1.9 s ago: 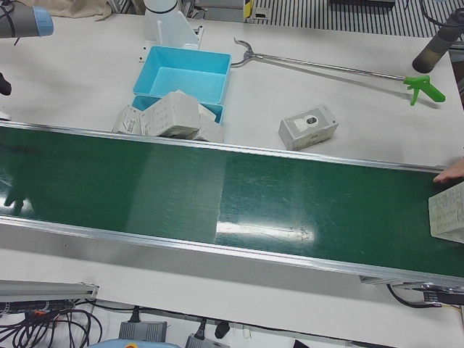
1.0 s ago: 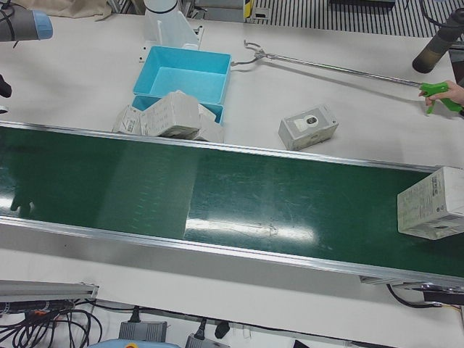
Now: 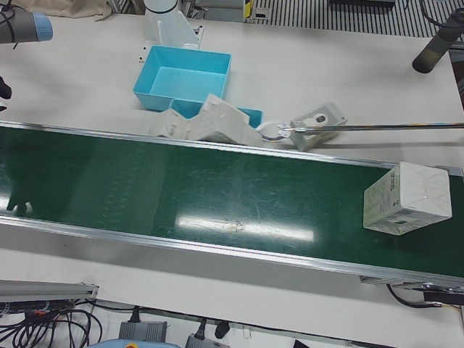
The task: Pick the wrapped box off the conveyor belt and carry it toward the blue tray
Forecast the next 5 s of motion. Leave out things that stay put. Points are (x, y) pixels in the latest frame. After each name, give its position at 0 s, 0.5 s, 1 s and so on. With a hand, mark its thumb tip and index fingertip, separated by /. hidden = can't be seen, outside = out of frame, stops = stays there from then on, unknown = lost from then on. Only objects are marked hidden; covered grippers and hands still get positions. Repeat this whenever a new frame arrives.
large plastic-wrapped white box: (407, 198) (389, 196) (372, 194) (353, 192) (334, 190) (314, 187) (297, 186) (280, 184) (262, 182) (244, 180) (226, 178)
blue plastic tray: (183, 81) (183, 81) (183, 81) (183, 82) (182, 83) (181, 85) (177, 96) (172, 110) (167, 123) stops
blue plastic tray: (212, 128) (262, 131) (313, 133) (323, 133) stops
metal grabber with green handle: (388, 128) (423, 113) (458, 98) (423, 87) (372, 78) (322, 68) (310, 70) (306, 74) (302, 78) (304, 76) (307, 75)
white camera box: (318, 126) (346, 126) (375, 125) (380, 125) (381, 125) (381, 125) (382, 127) (382, 128) (383, 129) hidden hidden
small wrapped white box: (168, 128) (219, 130) (270, 132) (279, 133) stops
white box with printed text: (217, 122) (270, 127) (323, 133) (333, 134) stops
small wrapped white box: (244, 137) (298, 142) (353, 148) (363, 149) stops
human hand on the right: outside outside outside outside outside (397, 76)/(386, 93) (397, 74)/(386, 92) (397, 72)/(386, 90) (398, 72)/(387, 90) (422, 106)/(409, 118) (446, 140)/(431, 146)

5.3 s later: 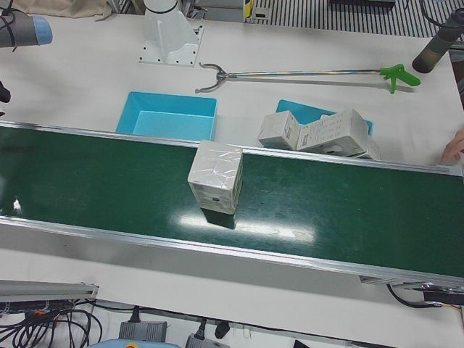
large plastic-wrapped white box: (216, 177) (197, 175) (178, 173) (159, 170) (143, 169) (127, 167) (111, 165) (97, 163) (84, 162) (69, 160) (51, 158)
blue plastic tray: (323, 133) (342, 119) (361, 105) (379, 91) (359, 86) (340, 82) (321, 78) (302, 75) (284, 72) (269, 74) (265, 88)
metal grabber with green handle: (308, 75) (308, 75) (308, 75) (308, 75) (308, 75) (308, 75) (309, 74) (319, 68) (329, 62) (346, 58) (383, 56)
small wrapped white box: (279, 133) (297, 129) (316, 126) (333, 122) (329, 121) (325, 119) (321, 117) stops
white box with printed text: (333, 134) (354, 131) (375, 128) (395, 125) (409, 135) (423, 144) (436, 154) (436, 156) stops
wrapped white camera box: hidden hidden hidden (391, 109) (388, 114) (385, 120) (382, 125) stops
human hand on the right: (458, 159)/(442, 161) (447, 139)/(431, 137) (435, 119)/(420, 114) (424, 100)/(409, 90) (409, 86)/(396, 75) (393, 72)/(382, 59) (379, 58)/(370, 44) (401, 52)/(390, 51) (422, 46)/(410, 58) (438, 42)/(425, 64) outside

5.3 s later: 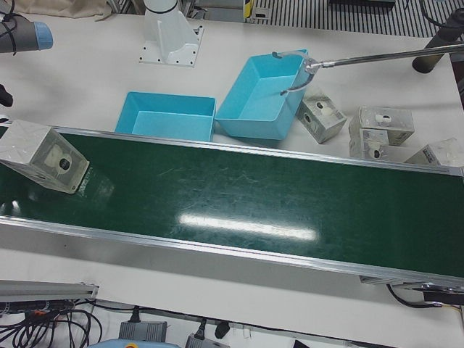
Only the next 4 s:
large plastic-wrapped white box: (42, 157) (27, 155) (17, 152) (10, 148) (3, 144) (46, 110) (103, 83) (144, 64) (155, 59)
blue plastic tray: (263, 96) (264, 95) (259, 88) (249, 77) (239, 65) (227, 70) (227, 74) stops
metal grabber with green handle: (402, 56) (405, 66) (392, 70) (370, 70) (348, 70) (324, 75) (325, 60) (331, 58) (334, 69)
small wrapped white box: (321, 115) (321, 115) (323, 114) (327, 114) (330, 113) stops
left robot hand: (10, 104)/(8, 119) (11, 104)/(7, 122) (11, 104)/(6, 126) (10, 102)/(5, 132) (8, 101)/(4, 137) (33, 68)/(34, 118) (80, 59)/(91, 94) (119, 57)/(136, 76) (131, 55)/(149, 72)
human hand on the right: outside outside outside outside (458, 55)/(450, 65) (435, 61)/(421, 77) (443, 58)/(430, 74) (447, 53)/(435, 69) (442, 49)/(428, 69)

